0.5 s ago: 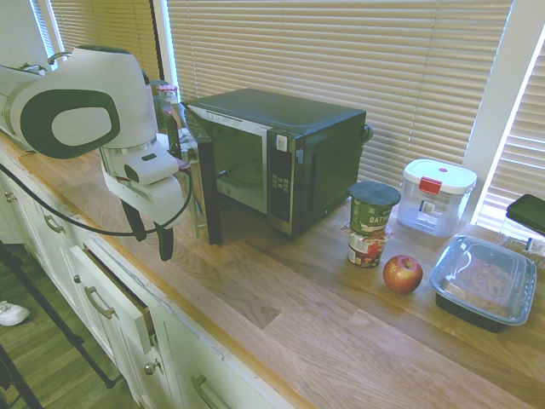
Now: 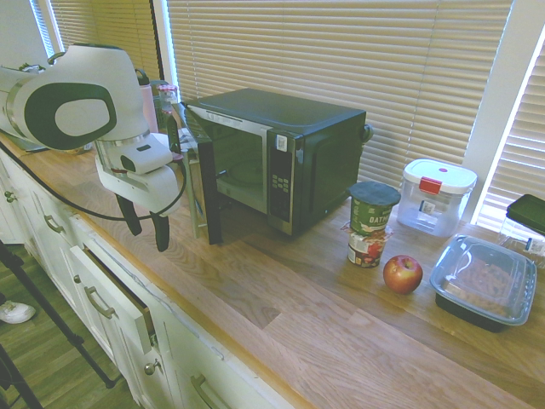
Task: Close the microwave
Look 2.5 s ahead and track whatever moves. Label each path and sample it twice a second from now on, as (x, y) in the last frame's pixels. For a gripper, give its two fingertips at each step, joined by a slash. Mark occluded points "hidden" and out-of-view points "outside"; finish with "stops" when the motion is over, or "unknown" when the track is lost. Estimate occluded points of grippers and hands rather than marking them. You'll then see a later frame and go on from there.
black microwave door: (192, 173) (192, 173) (192, 173) (200, 171) (216, 166) (221, 164)
gripper: (163, 252)/(139, 238) (161, 216)/(138, 208) (173, 185)/(151, 179) (204, 172)/(186, 166) (234, 169)/(217, 163) (239, 165)/(222, 160)

